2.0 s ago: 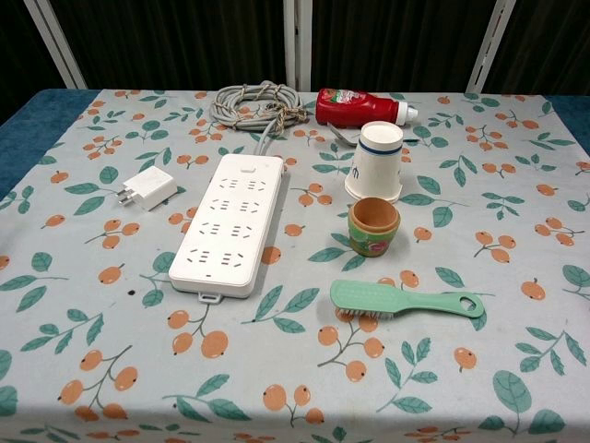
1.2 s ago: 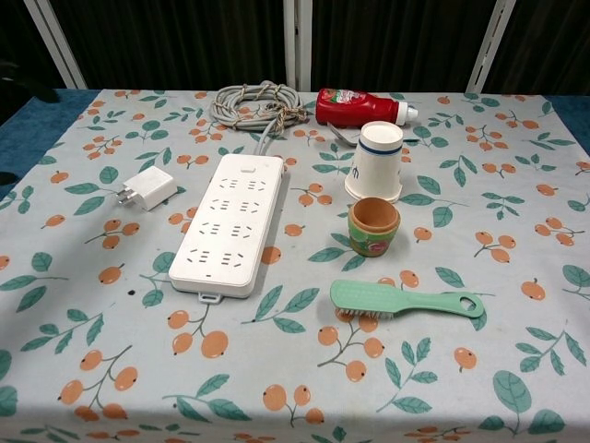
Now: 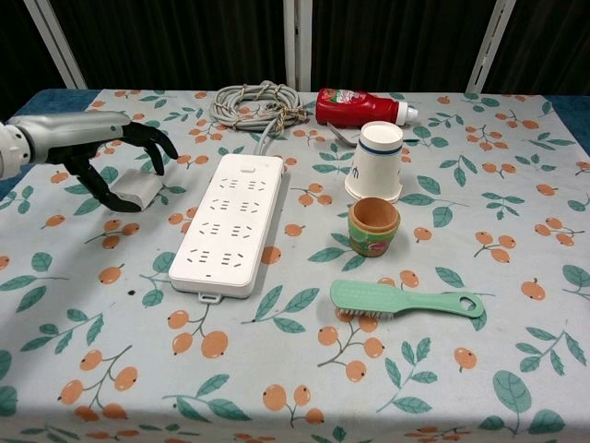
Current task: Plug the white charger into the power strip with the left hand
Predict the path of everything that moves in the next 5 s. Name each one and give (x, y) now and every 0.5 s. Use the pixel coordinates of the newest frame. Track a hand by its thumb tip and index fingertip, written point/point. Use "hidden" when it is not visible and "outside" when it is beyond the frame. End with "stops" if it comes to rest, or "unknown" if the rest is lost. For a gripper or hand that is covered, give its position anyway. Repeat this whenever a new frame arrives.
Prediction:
white charger: (136, 190) (111, 205) (109, 209) (109, 209) (111, 201) (112, 198) (112, 198) (80, 177) (94, 189) (102, 188) (110, 191)
left robot hand: (140, 209)/(161, 174) (96, 218)/(116, 184) (87, 207)/(109, 161) (93, 233)/(110, 185) (98, 243)/(115, 188) (101, 219)/(112, 180) (104, 215)/(101, 184) (65, 187)/(44, 173) (77, 194)/(61, 175) (83, 193)/(75, 175) (90, 189)/(89, 173)

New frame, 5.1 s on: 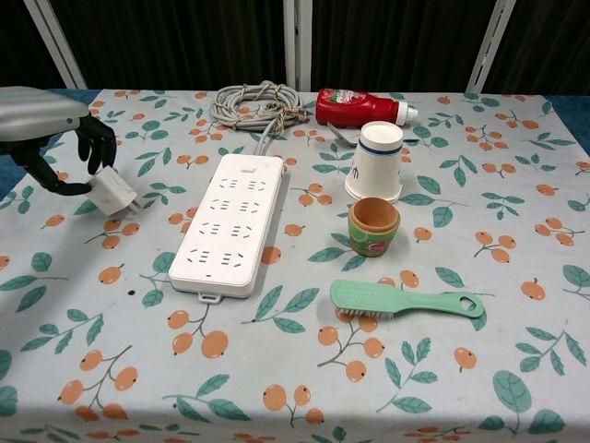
white charger: (112, 192) (114, 196) (114, 196) (114, 196) (114, 195) (116, 190) (145, 177) (188, 170) (201, 179) (205, 180) (207, 180)
left robot hand: (91, 188)/(91, 173) (88, 183)/(100, 158) (106, 187)/(128, 150) (114, 213)/(135, 180) (115, 206)/(127, 181) (120, 202)/(126, 180) (150, 190)/(156, 167) (195, 182)/(200, 159) (208, 191)/(211, 165) (213, 193)/(216, 167) (216, 195)/(219, 168)

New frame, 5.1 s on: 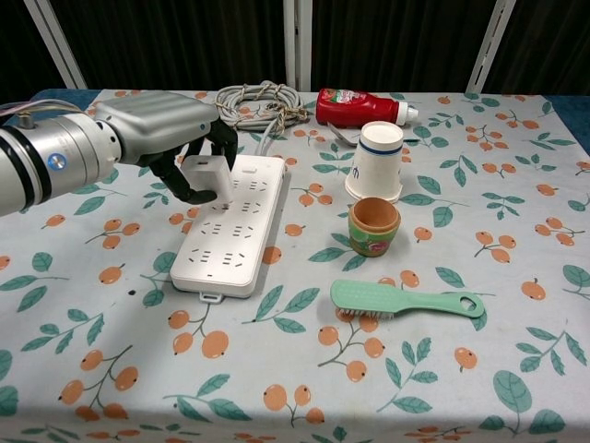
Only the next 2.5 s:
left robot hand: (217, 196)/(219, 168) (214, 200)/(217, 172) (216, 204)/(219, 175) (217, 208)/(221, 179) (218, 211)/(225, 181) (215, 211)/(227, 175)

